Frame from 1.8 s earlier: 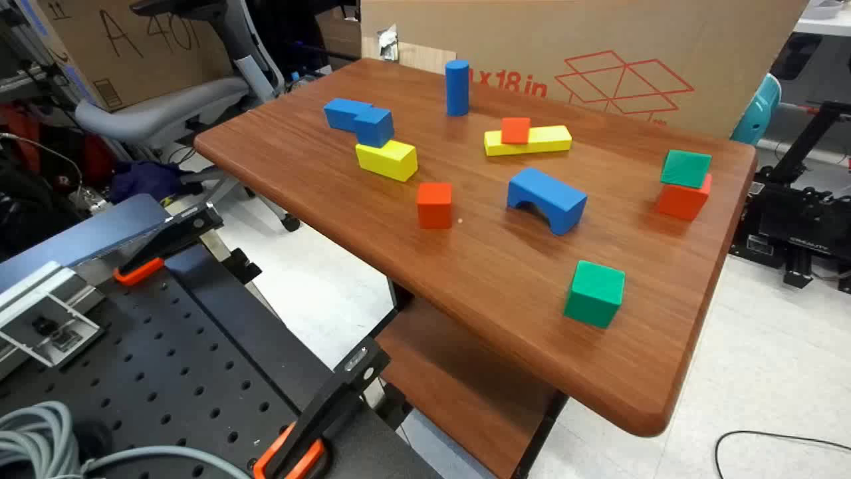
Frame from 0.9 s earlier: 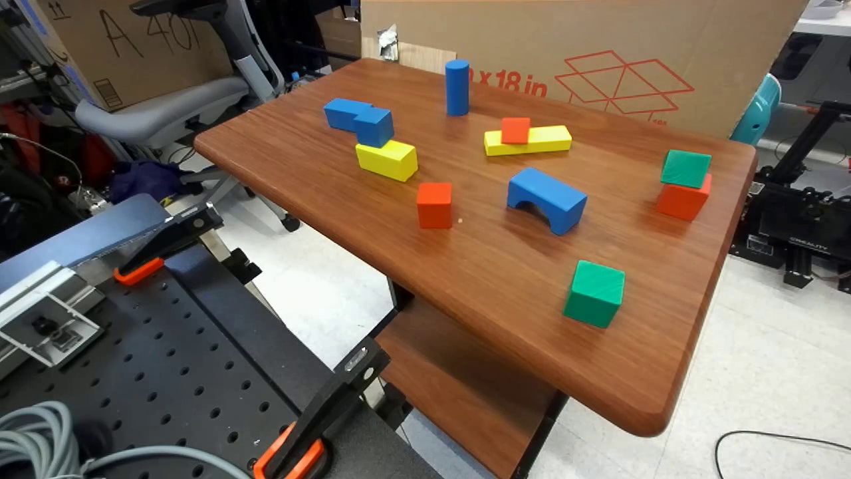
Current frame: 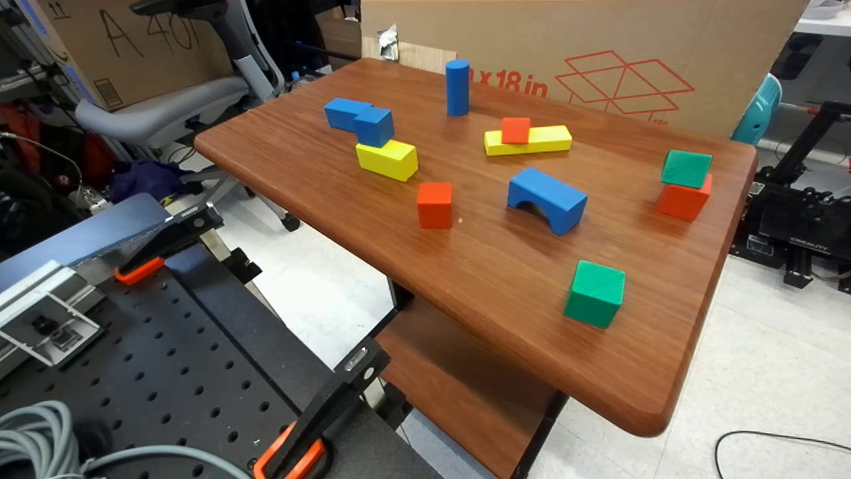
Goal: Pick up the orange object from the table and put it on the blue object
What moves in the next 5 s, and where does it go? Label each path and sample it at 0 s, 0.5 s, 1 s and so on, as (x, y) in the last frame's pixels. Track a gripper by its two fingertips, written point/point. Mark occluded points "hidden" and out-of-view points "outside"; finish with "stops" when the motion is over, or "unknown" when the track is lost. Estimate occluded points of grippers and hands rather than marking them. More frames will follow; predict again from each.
orange cube: (435, 205) (435, 205) (435, 205) (435, 205) (435, 205) (435, 205) (435, 205) (435, 205) (435, 205) (434, 193) (434, 181)
gripper: outside outside outside outside (450, 87)/(327, 73) (491, 149)/(377, 140) (504, 180)/(396, 176) (495, 213)/(393, 209) (484, 228)/(386, 223) (442, 217)/(388, 215) (447, 198)/(415, 198)

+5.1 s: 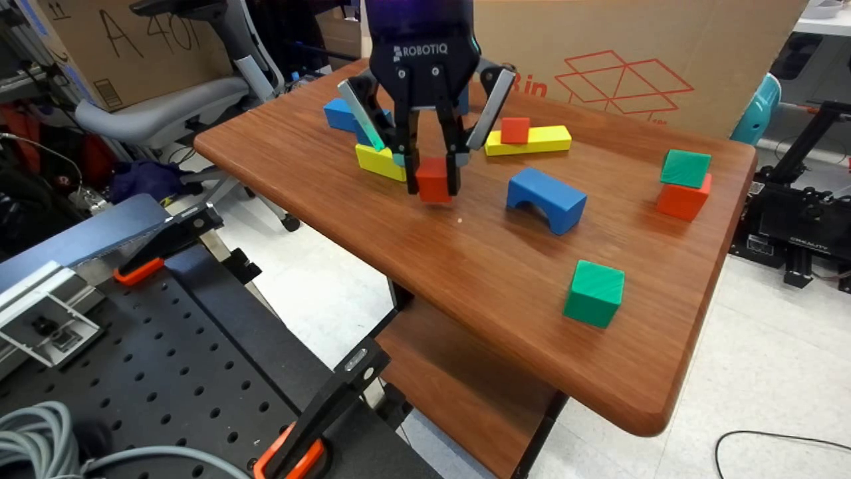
orange cube: (433, 180) hidden hidden hidden hidden (451, 5) (453, 18) (456, 33) (456, 40) (455, 46) (455, 49)
gripper: (451, 193)/(419, 192) (444, 76)/(410, 74) outside outside outside (456, 9)/(435, 3) (459, 29)/(440, 23) (461, 43)/(443, 37) (463, 55)/(445, 49) stops

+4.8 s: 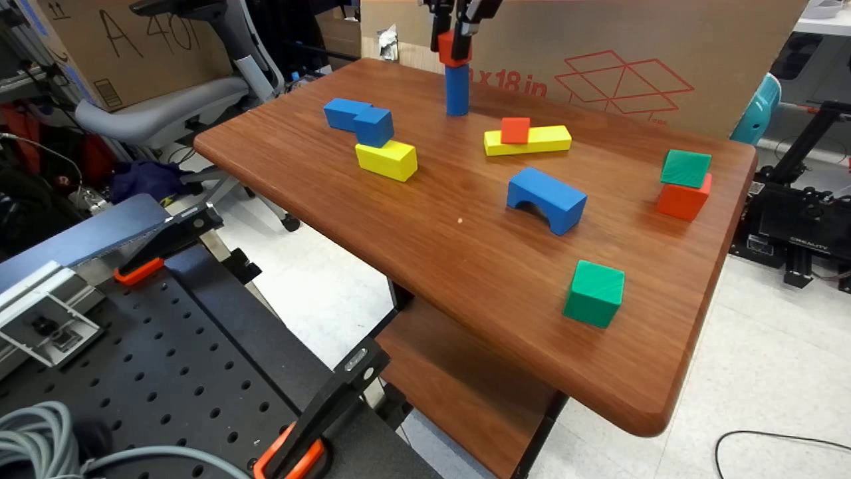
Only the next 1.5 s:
gripper: (459, 59)/(441, 52) (461, 59)/(439, 51) (477, 27)/(427, 13) outside

